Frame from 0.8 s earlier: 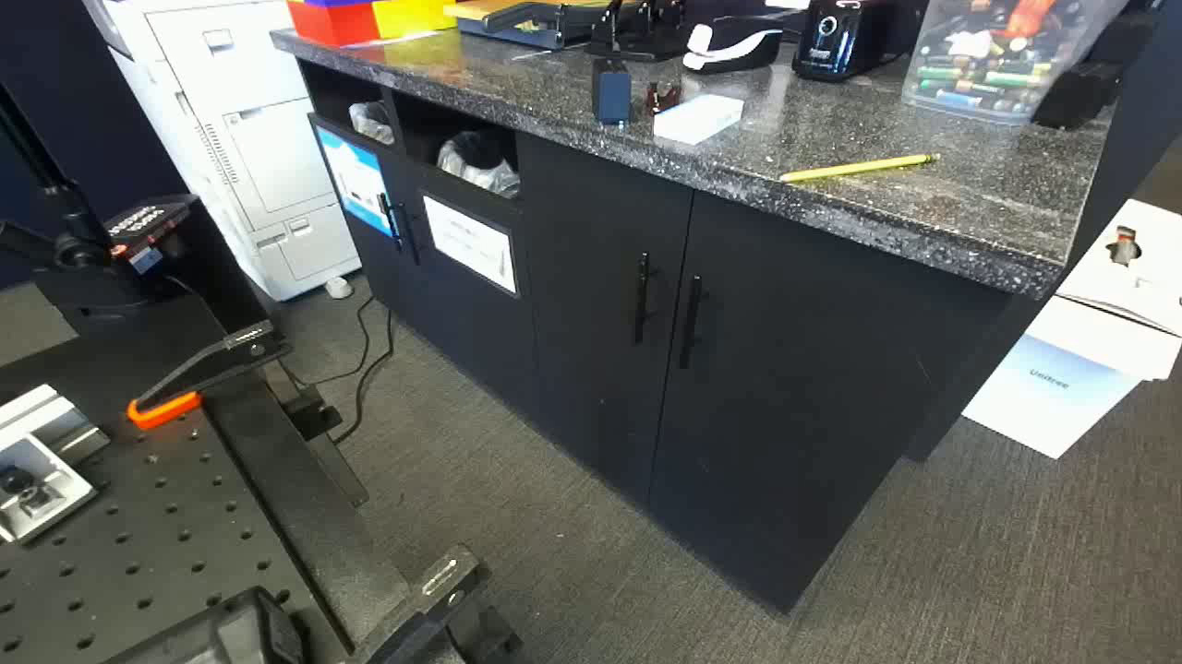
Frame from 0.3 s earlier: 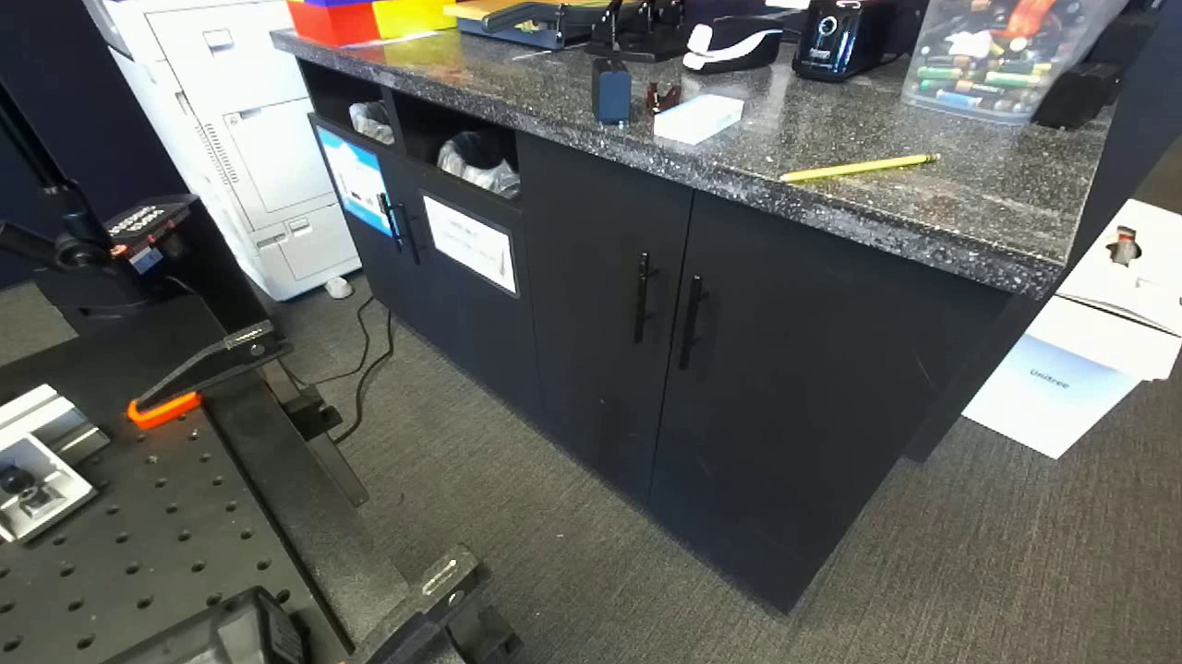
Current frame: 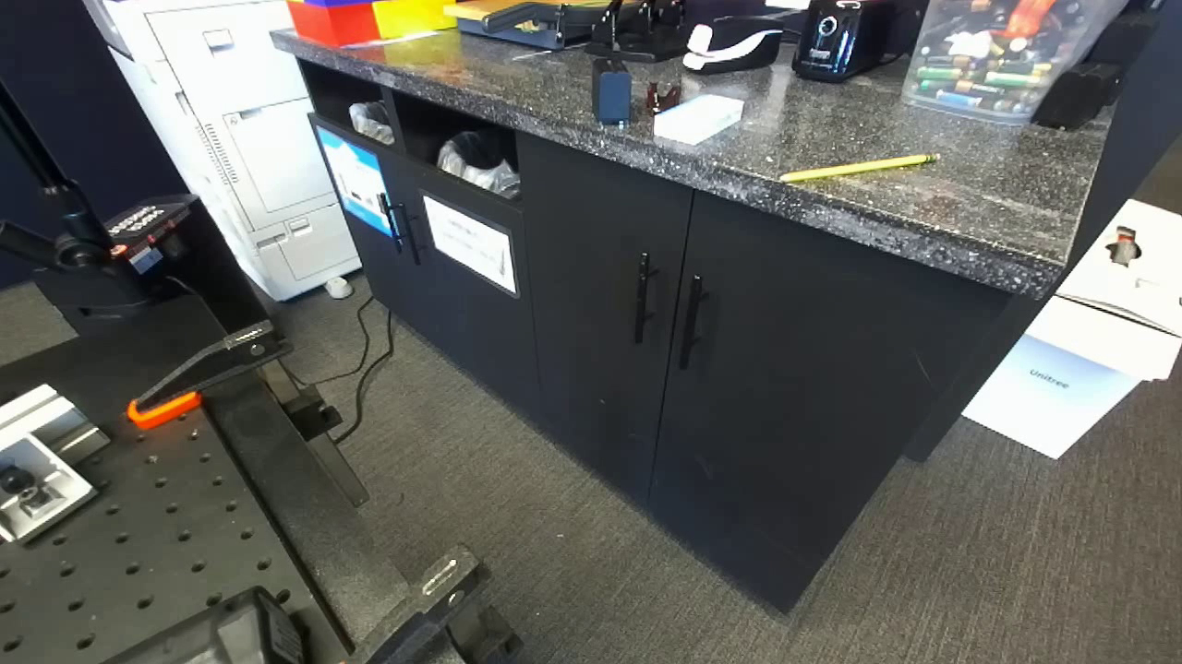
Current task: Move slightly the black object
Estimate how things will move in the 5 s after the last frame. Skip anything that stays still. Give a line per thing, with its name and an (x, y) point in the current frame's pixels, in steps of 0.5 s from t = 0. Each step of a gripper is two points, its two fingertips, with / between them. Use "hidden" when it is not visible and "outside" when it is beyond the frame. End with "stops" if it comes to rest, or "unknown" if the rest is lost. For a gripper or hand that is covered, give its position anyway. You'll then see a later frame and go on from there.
small black box: (611, 92) (611, 92) (611, 92) (611, 92) (611, 92) (610, 91) (599, 83) (577, 66) (556, 48) (558, 67) (560, 87)
black robot gripper: outside outside outside outside (576, 76)/(658, 76) (579, 88)/(639, 87) (581, 90)/(619, 88) (559, 70)/(598, 69) (537, 50)/(576, 50) (540, 70)/(579, 70) (543, 90)/(582, 90)

